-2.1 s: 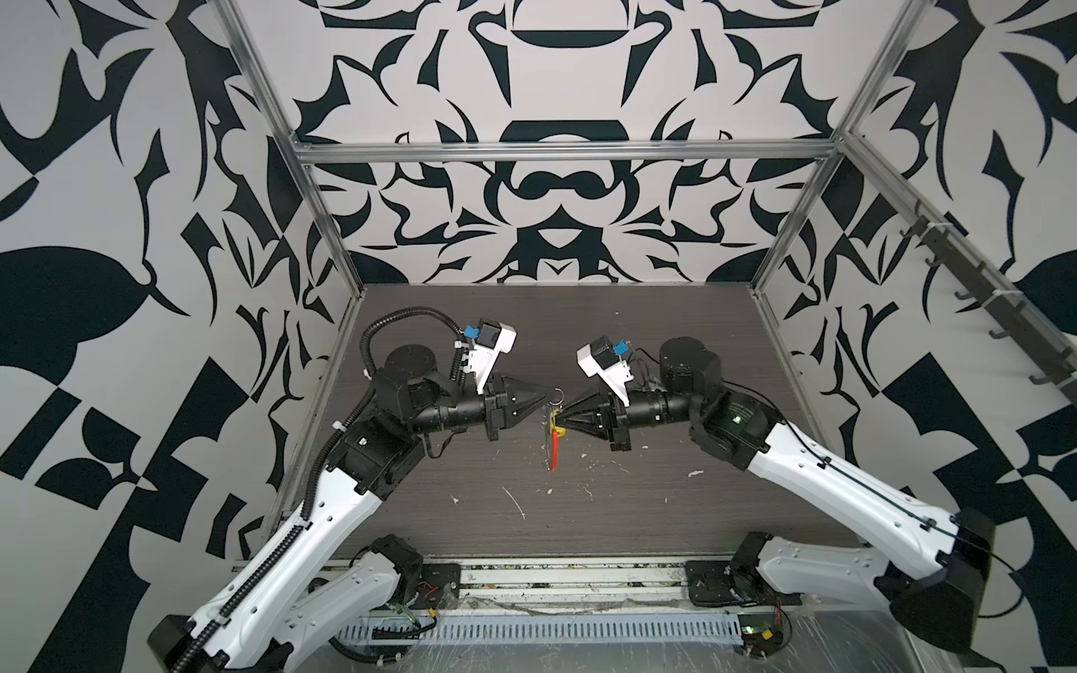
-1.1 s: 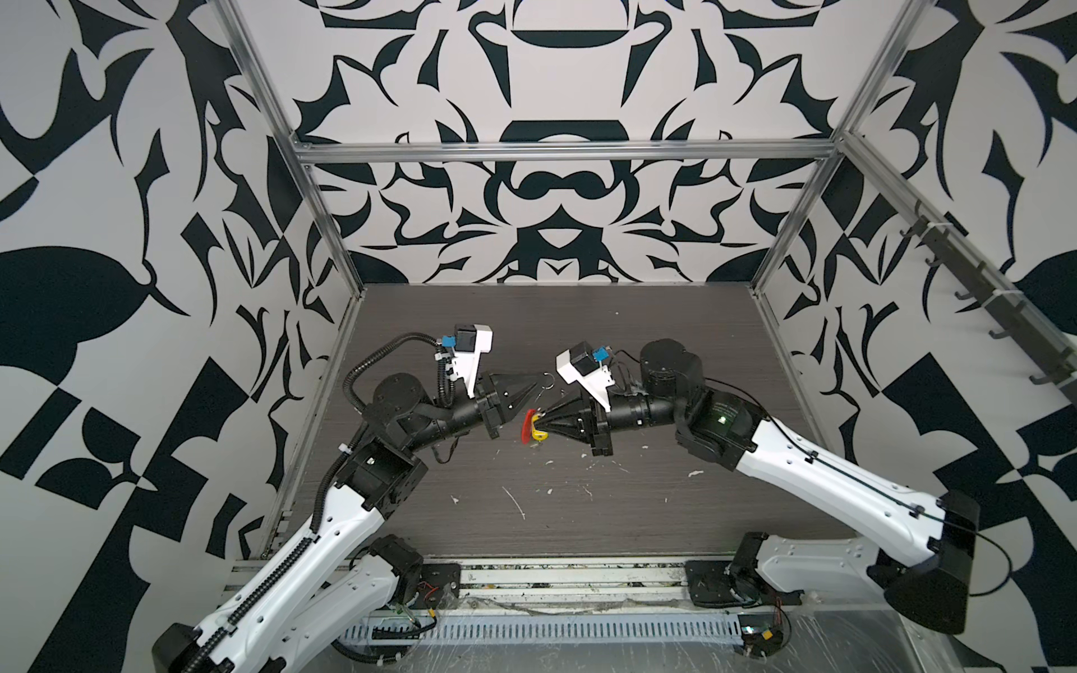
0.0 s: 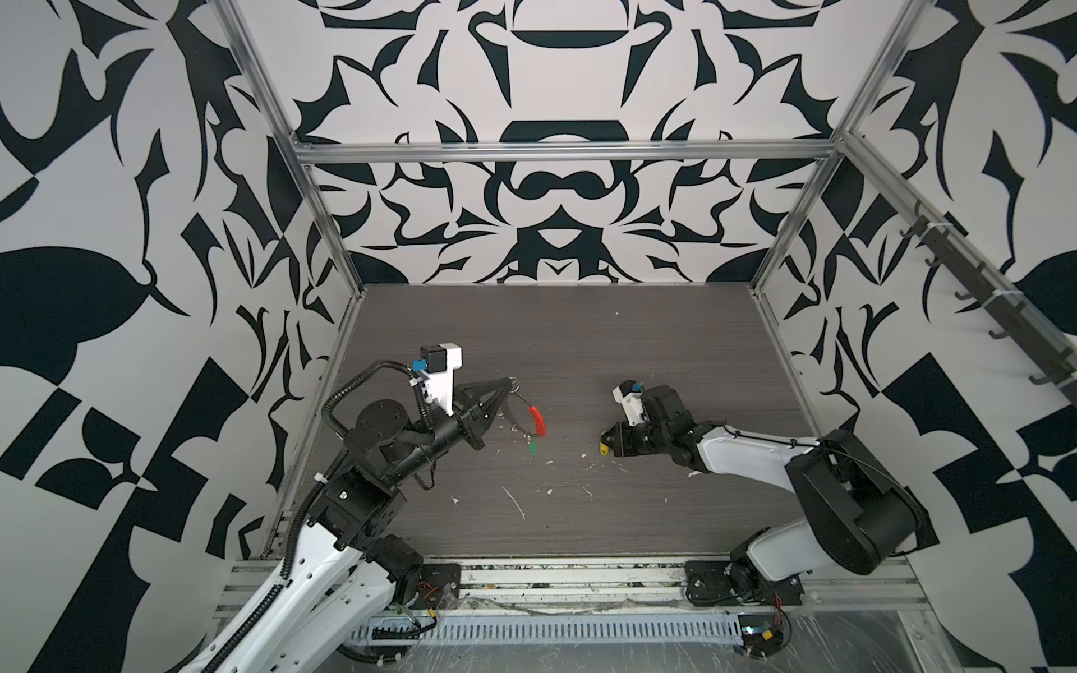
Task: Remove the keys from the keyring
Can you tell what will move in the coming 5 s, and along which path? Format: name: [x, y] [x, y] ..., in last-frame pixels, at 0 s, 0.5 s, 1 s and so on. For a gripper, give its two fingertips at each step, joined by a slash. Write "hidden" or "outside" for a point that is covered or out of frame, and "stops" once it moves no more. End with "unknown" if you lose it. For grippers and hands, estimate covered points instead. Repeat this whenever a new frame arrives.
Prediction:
large metal keyring with red grip: [525, 414] [525, 414] [523, 416] [522, 416] [518, 414] [525, 409] [530, 405] [557, 414] [560, 432] [559, 431] [554, 394]
key with green tag: [532, 444] [522, 444] [523, 444] [527, 448] [520, 451] hidden hidden [554, 444] [550, 446] hidden [557, 422]
robot's left gripper: [503, 374]/[503, 374] [504, 375]/[504, 375] [508, 375]/[508, 375] [511, 373]/[511, 373] [510, 369]/[510, 369] [510, 367]/[510, 367] [511, 370]/[519, 373] [519, 389]/[537, 407] [536, 404]/[541, 411] [541, 402]/[541, 403] [530, 366]/[530, 366]
robot's right gripper: [602, 440]/[603, 440] [606, 432]/[620, 433] [560, 386]/[574, 374] [518, 416]/[533, 397] [507, 413]/[527, 392] [517, 407]/[525, 399] [530, 400]/[531, 398] [562, 407]/[562, 406] [561, 424]/[561, 422] [559, 418]/[558, 414] [569, 387]/[576, 376]

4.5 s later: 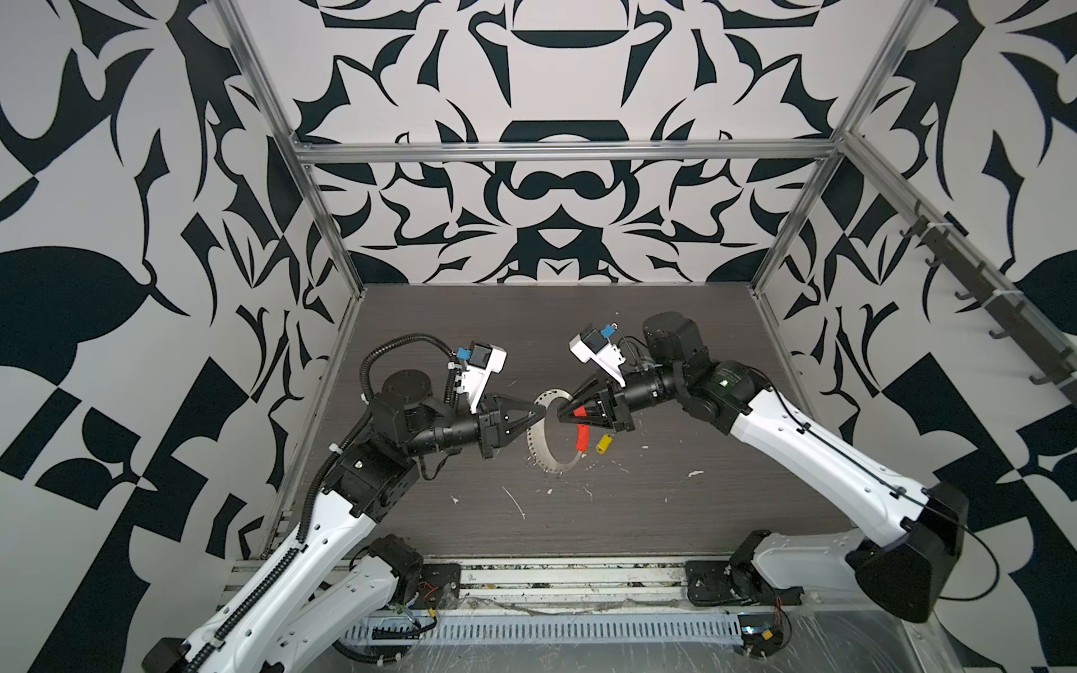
large metal keyring with red grip: [559, 431] [554, 394] [538, 367] [537, 368] [536, 368] [535, 368] [534, 368] [533, 368] [531, 369] [529, 371] [535, 380]
key with green tag: hidden [557, 422] [550, 400] [560, 409] [568, 423] [564, 425] [552, 418] [547, 417] [552, 420] [556, 417] [562, 404]
robot's left gripper: [541, 402]/[541, 403] [530, 366]/[530, 366] [515, 345]/[515, 345] [513, 347]/[513, 347] [512, 347]/[512, 347] [512, 347]/[512, 347] [512, 347]/[512, 347] [506, 346]/[507, 346] [506, 346]/[506, 346] [506, 349]/[507, 349] [505, 355]/[514, 351]
robot's right gripper: [559, 418]/[558, 414] [569, 387]/[576, 376] [563, 402]/[573, 389] [557, 407]/[567, 394] [557, 409]/[564, 399] [558, 407]/[561, 403] [559, 407]/[559, 406] [560, 407]/[560, 407] [559, 408]/[559, 408] [559, 410]/[559, 409] [561, 401]/[562, 401]

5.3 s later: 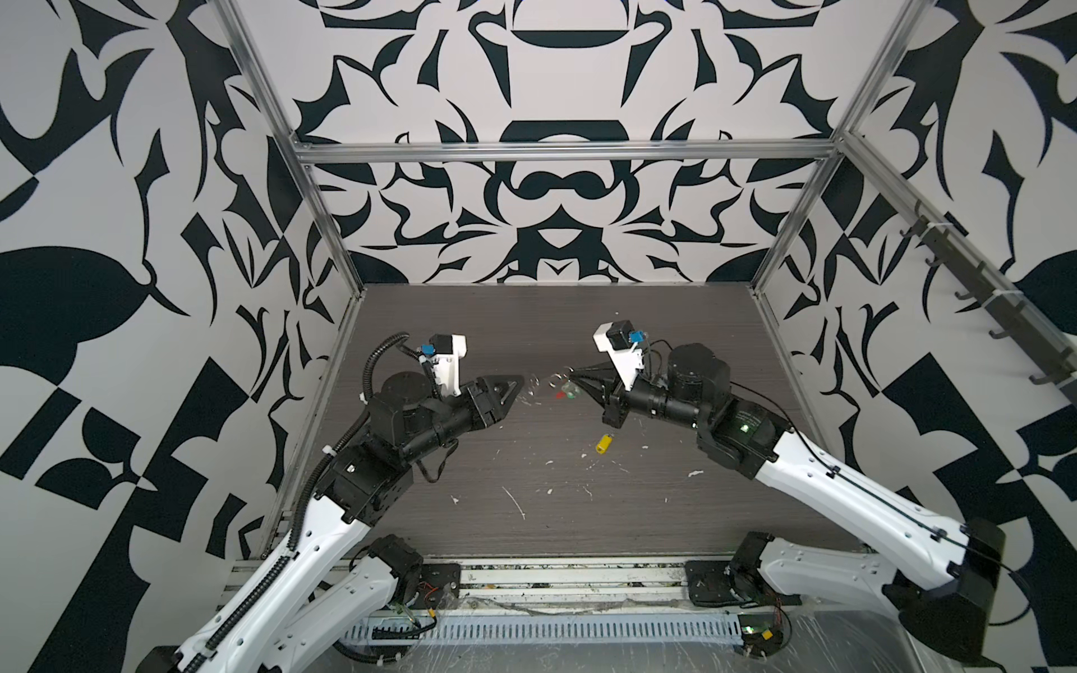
large metal keyring with red grip: [545, 390] [551, 399] [551, 413] [547, 423] [553, 426] [562, 427] [565, 427] [564, 432] [562, 431] stops
key with green tag: [569, 390] [575, 402] [572, 417] [570, 429] [571, 430] [569, 427] [567, 427] [567, 429] [565, 426] [557, 423] [555, 422]
robot's left gripper: [503, 376]/[518, 371] [513, 397]/[532, 399] [549, 385]/[555, 390] [559, 385]/[562, 391] [564, 391]/[565, 395] [567, 394]/[568, 395] [567, 391]/[567, 393] [565, 393]/[565, 394] [560, 393]/[560, 394] [550, 383]/[551, 383] [547, 389]/[547, 389]
robot's right gripper: [570, 376]/[570, 375] [574, 383]/[574, 383] [574, 402]/[574, 402] [574, 409]/[574, 409] [574, 407]/[574, 406] [572, 406]/[572, 405] [571, 401]/[571, 401] [574, 403]/[574, 399] [579, 397]/[581, 382] [580, 391]/[583, 380] [566, 402]/[566, 390]

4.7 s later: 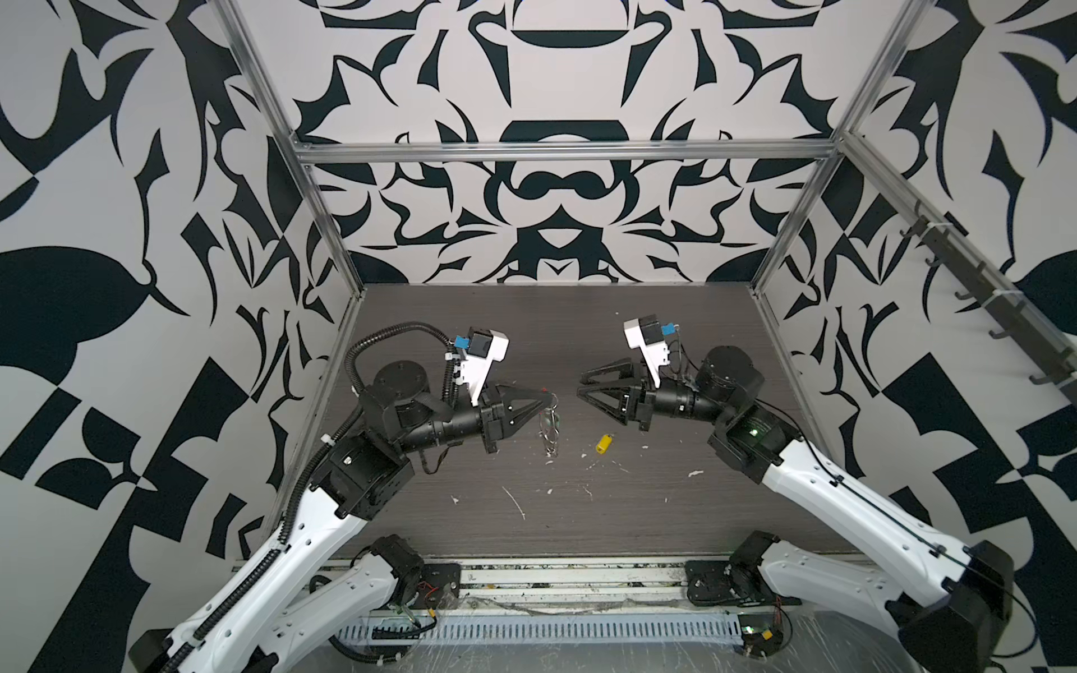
robot's right gripper: [578, 391]/[579, 378] [560, 415]/[559, 402] [560, 403]/[560, 395] [555, 402]/[555, 400] [555, 408]/[560, 395] [576, 377]/[582, 363] [564, 400]/[564, 389] [555, 405]/[555, 405] stops

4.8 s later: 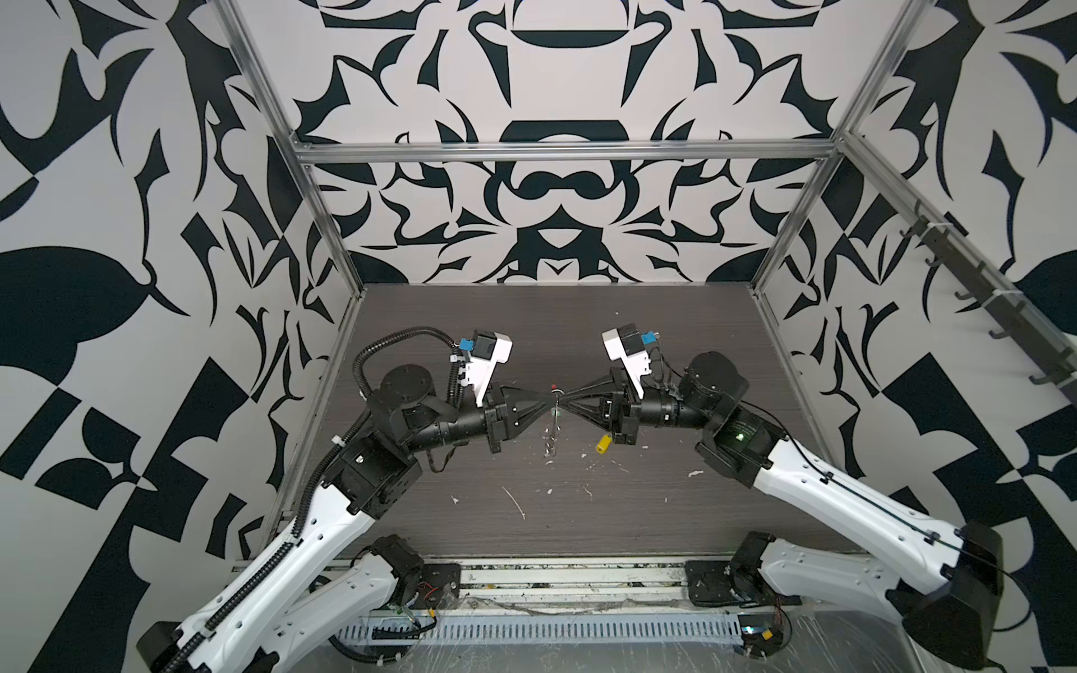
robot's right gripper: [559, 400]/[559, 400] [576, 400]/[578, 392] [573, 401]/[577, 390] [565, 400]/[568, 390] [561, 403]/[563, 393] [559, 404]/[558, 394] [552, 412]/[551, 405] [550, 408]/[550, 408] [548, 410]/[555, 396] [575, 387]/[583, 373] [561, 406]/[565, 389]

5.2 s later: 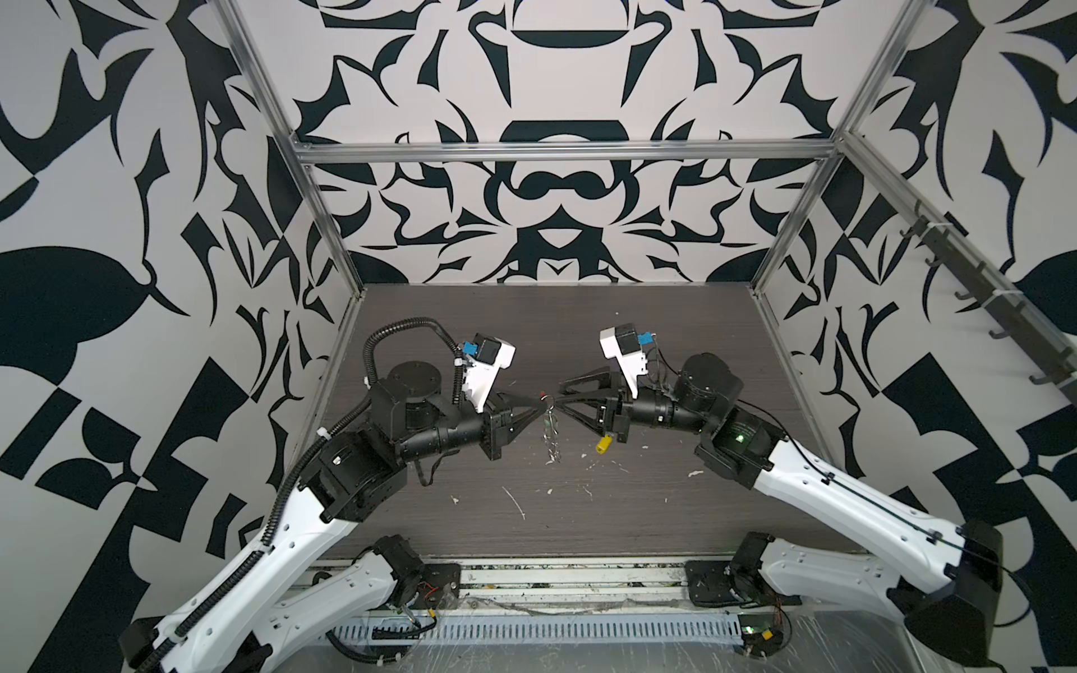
large metal keyring with red grip: [550, 431] [549, 429] [549, 429] [553, 434] [557, 439] [559, 438] [550, 422] [543, 417] [542, 410] [548, 416] [554, 427]
key with green tag: [550, 424] [550, 421] [550, 421] [552, 425] [554, 429] [554, 429] [547, 414] [546, 411] [544, 403] [550, 409] [557, 421]
robot's left gripper: [539, 395]/[539, 395] [537, 393]/[538, 393] [521, 389]/[535, 401] [534, 397]/[544, 407] [544, 405]/[547, 408] [547, 403]/[548, 403] [535, 383]/[535, 383] [529, 376]/[530, 376] [528, 369]/[529, 369] [529, 368]/[529, 368] [520, 375]/[530, 385]
robot's right gripper: [555, 401]/[558, 387] [550, 397]/[550, 392] [555, 399]/[555, 399] [560, 406]/[560, 406] [556, 417]/[556, 416] [560, 409]/[561, 398] [566, 383]/[570, 375] [556, 374]/[557, 366] [547, 385]/[547, 379] [546, 380]/[546, 380] [559, 398]/[559, 398]

